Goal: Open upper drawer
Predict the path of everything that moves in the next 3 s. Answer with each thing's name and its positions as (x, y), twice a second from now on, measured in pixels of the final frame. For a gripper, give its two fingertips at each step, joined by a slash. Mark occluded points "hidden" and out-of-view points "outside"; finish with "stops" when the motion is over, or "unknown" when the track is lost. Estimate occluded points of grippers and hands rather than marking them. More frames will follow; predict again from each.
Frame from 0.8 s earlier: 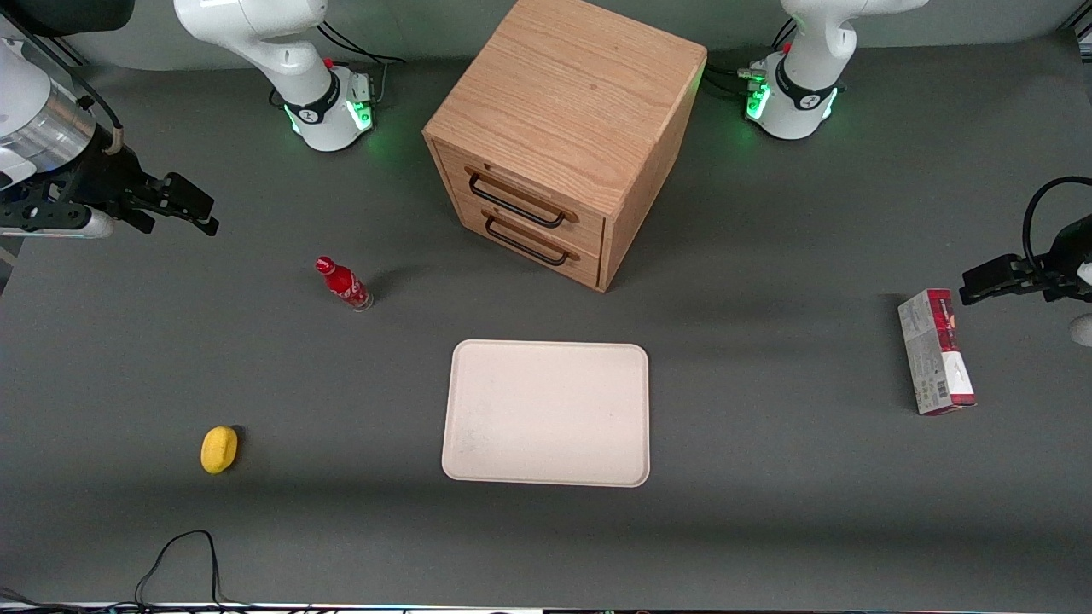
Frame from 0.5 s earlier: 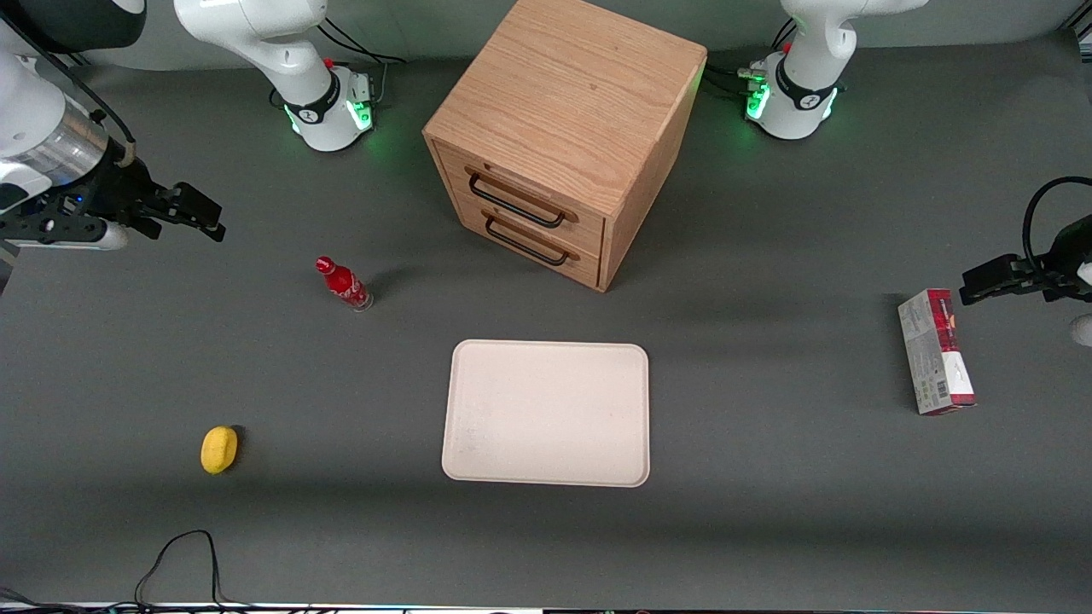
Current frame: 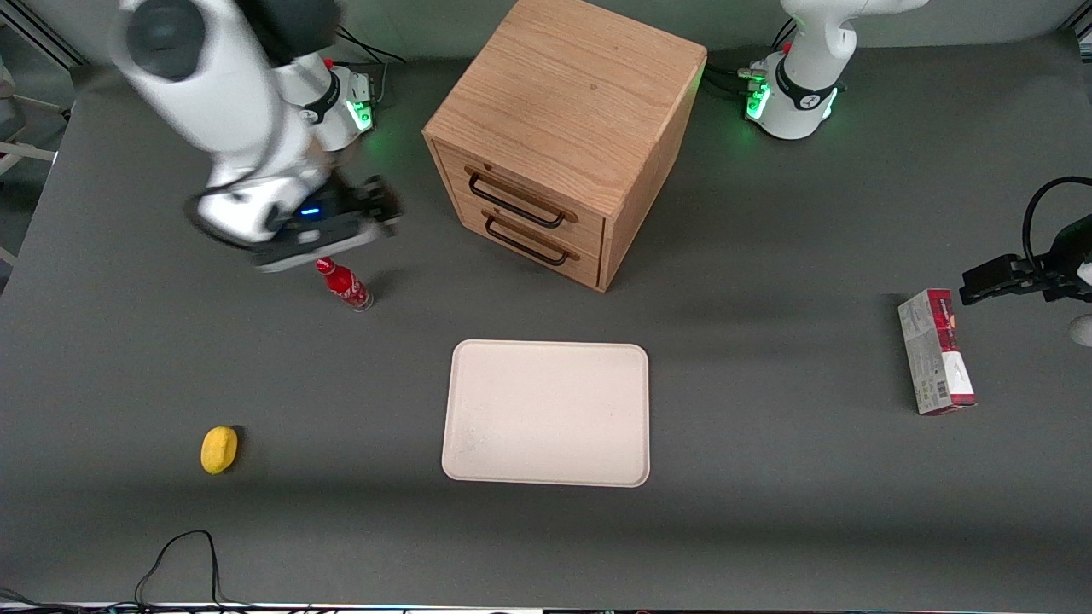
wooden upper drawer with black handle: (546, 152) (546, 152) (546, 152) (546, 152) (510, 215) (498, 233) (488, 249)
left gripper: (394, 223)/(389, 201) (524, 186)/(507, 171) (529, 208)/(517, 194) (529, 211)/(519, 201) (481, 276)/(473, 268) (372, 298)/(364, 282) (278, 317)/(271, 295)

